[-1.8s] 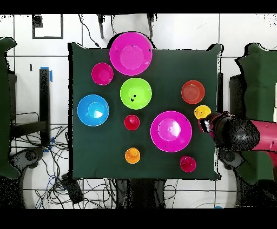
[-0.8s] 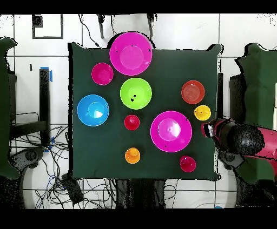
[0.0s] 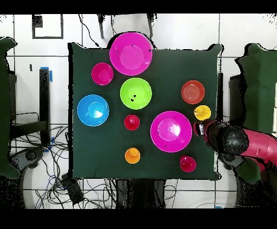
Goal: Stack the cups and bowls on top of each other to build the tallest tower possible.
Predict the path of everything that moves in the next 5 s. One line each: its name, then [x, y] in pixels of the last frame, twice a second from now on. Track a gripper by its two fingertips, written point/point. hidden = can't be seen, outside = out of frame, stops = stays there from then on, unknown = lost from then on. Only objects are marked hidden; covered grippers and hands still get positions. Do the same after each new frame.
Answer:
large magenta bowl: [171, 131] [171, 131] [171, 131] [171, 131] [171, 131] [173, 132] [178, 132] stops
gripper: [197, 123]/[206, 121] [193, 126]/[201, 124] [189, 129]/[197, 127] [188, 131]/[195, 130] [188, 130]/[196, 128] [190, 127]/[197, 126] [190, 124]/[198, 123] [192, 123]/[199, 122] [197, 121]/[205, 120] [202, 119]/[210, 118] [202, 119]/[211, 118]

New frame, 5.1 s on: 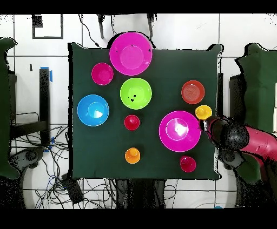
small yellow cup: [203, 112] [203, 112] [203, 111] [203, 111] [203, 111] [203, 111] [203, 111] [201, 111] [195, 106] [198, 105] [205, 103]
red-orange cup: [193, 92] [193, 92] [193, 92] [193, 92] [193, 92] [193, 92] [193, 92] [193, 92] [190, 84] stops
gripper: [201, 120]/[210, 119] [197, 121]/[206, 120] [195, 120]/[203, 119] [198, 115]/[206, 114] [199, 113]/[207, 112] [195, 112]/[204, 110] [192, 110]/[200, 108] [188, 108]/[196, 107] [187, 107]/[187, 107] [190, 106]/[190, 106] [197, 104]/[197, 104]

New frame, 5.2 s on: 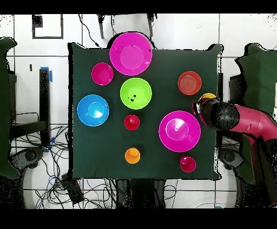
small yellow cup: [209, 102] [215, 100] [208, 99] [194, 95] [184, 91] [174, 87] [165, 81] [164, 76] [162, 72] [159, 72] [157, 74]
gripper: [201, 102]/[201, 102] [207, 102]/[207, 102] [200, 100]/[200, 100] [184, 97]/[184, 97] [176, 93]/[176, 93] [164, 89]/[164, 89] [156, 82]/[156, 82] [156, 76]/[156, 76] [153, 71]/[153, 71] [151, 73]/[151, 73] [149, 75]/[149, 75]

